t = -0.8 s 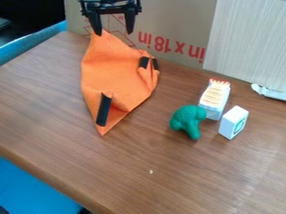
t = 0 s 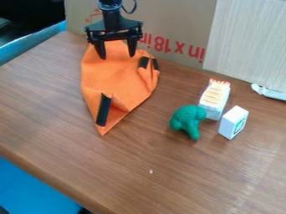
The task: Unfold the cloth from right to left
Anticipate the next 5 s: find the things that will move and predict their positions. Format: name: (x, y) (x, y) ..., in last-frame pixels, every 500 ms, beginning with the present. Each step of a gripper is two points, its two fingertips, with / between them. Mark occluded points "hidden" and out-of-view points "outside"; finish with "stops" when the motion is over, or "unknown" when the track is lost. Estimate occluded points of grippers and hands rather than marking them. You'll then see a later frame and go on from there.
orange cloth with black tabs: (116, 79) (116, 79) (116, 79) (116, 79) (115, 79) (114, 79) (112, 79) (111, 79) (109, 78) (106, 75) (102, 74)
black robot gripper: (103, 59)/(132, 57) (108, 64)/(137, 62) (113, 68)/(142, 67) (119, 70)/(143, 69) (126, 70)/(143, 70) (134, 69)/(142, 70) (129, 65)/(136, 66) (120, 57)/(127, 58) (97, 42)/(104, 42) (69, 34)/(78, 34) (45, 30)/(54, 30)

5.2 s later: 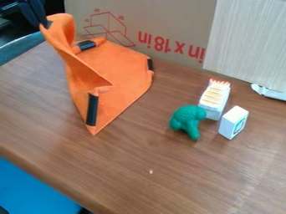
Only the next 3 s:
orange cloth with black tabs: (100, 74) (92, 77) (84, 80) (75, 83) (67, 87) (63, 90) (63, 90)

